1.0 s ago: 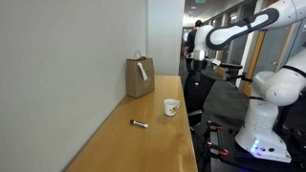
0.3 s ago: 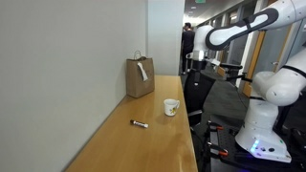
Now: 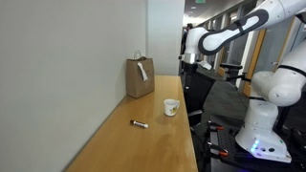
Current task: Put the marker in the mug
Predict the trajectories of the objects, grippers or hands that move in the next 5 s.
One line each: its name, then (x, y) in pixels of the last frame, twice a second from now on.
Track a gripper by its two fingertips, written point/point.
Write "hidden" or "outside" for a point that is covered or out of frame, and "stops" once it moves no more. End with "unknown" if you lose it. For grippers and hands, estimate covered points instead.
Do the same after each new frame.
black and white marker: (139, 124) (139, 124) (139, 124) (139, 124) (139, 124) (139, 122) (145, 109) (156, 93) (161, 94) (166, 95) (165, 96)
gripper: (187, 87)/(187, 92) (168, 98)/(166, 104) (153, 109)/(148, 116) (144, 116)/(138, 124) (139, 122)/(136, 127) (138, 122)/(137, 124) (143, 109)/(142, 110) (155, 91)/(154, 92) (163, 90)/(162, 91) (165, 94)/(164, 95) (163, 96)/(162, 97)

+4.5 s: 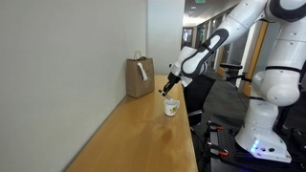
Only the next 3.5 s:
black and white marker: (166, 96) (165, 97) (165, 97) (167, 101) (170, 105) stops
gripper: (165, 94)/(164, 95) (163, 96)/(162, 97) (163, 97)/(162, 98) (164, 96)/(163, 97) (167, 96)/(164, 98) (173, 96)/(170, 101) (174, 89)/(173, 94) (171, 85)/(169, 90)

